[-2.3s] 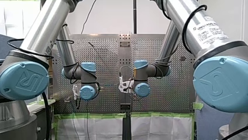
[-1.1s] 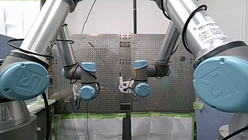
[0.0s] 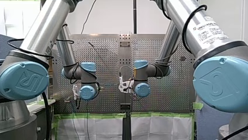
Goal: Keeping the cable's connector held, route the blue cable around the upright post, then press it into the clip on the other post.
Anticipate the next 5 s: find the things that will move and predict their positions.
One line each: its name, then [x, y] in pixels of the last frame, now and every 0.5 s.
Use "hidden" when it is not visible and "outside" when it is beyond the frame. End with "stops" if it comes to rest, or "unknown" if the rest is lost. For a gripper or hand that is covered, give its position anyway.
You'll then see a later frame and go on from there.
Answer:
robot's right gripper: [133, 82] [133, 82] [133, 82] [133, 82] [133, 82] [133, 82] [133, 82] [133, 82] [133, 82] [133, 82] [131, 89]

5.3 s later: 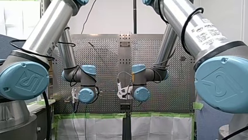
blue cable: [86, 108] [86, 108] [86, 108] [87, 104] [86, 99] [86, 94] [88, 89] [85, 86] [84, 83] [84, 80] [84, 78]
robot's left gripper: [97, 90] [97, 91] [97, 91] [99, 85] [96, 80] [94, 71] [94, 58] [91, 52] [90, 48] [90, 41] [87, 34]
robot's right gripper: [131, 89] [131, 89] [131, 89] [129, 82] [128, 73] [128, 59] [128, 48] [125, 51] [123, 44] [122, 36] [121, 30]

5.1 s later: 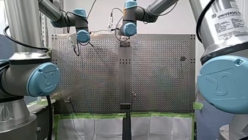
blue cable: [84, 77] [74, 78] [73, 81] [76, 86] [75, 89] [72, 90] [76, 92] [80, 92] [82, 91] [81, 88] [83, 85]
robot's left gripper: [87, 33] [83, 30] [84, 32] [83, 36] [83, 41] [84, 47] [86, 50] [86, 49] [86, 51] [86, 51] [86, 54]
robot's right gripper: [120, 30] [118, 30] [117, 32] [116, 38] [117, 41] [117, 45] [117, 51] [117, 56] [117, 62] [118, 71] [119, 83]

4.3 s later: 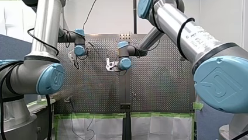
blue cable: [82, 90] [81, 86] [85, 84] [87, 83] [88, 82] [91, 81] [92, 81] [93, 81] stops
robot's right gripper: [117, 68] [118, 78] [120, 89] [122, 100] [123, 105] [128, 114] [132, 122] [136, 125] [139, 127] [142, 127] [143, 118]

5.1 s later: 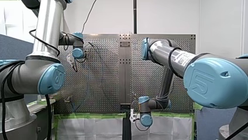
robot's left gripper: [85, 54] [85, 54] [85, 54] [86, 54] [87, 55] [87, 56] [88, 58] [90, 57] [91, 64] [89, 66] [88, 68]
robot's right gripper: [143, 117] [143, 109] [145, 112] [147, 108] [148, 104] [150, 105] stops

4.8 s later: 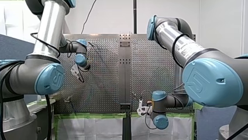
robot's left gripper: [88, 66] [89, 71] [90, 79] [91, 80] [87, 80] [84, 74] [78, 70] [77, 68] [76, 67] [77, 64] [78, 55]

